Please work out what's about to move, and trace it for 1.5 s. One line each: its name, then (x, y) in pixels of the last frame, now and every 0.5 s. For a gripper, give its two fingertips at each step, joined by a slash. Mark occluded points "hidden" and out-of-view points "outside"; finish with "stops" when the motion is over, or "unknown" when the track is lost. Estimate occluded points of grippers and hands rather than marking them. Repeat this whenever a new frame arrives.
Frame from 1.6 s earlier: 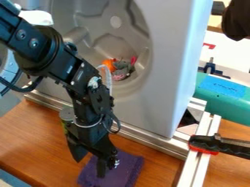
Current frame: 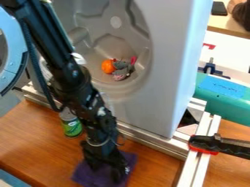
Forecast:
purple folded cloth: (105, 170) (61, 157) (52, 158) (52, 158)
green tin can: (71, 123) hidden hidden (61, 115)
black robot gripper: (94, 170)/(116, 182) (49, 155)/(71, 166) (39, 156)/(60, 168) (37, 147)/(56, 157)

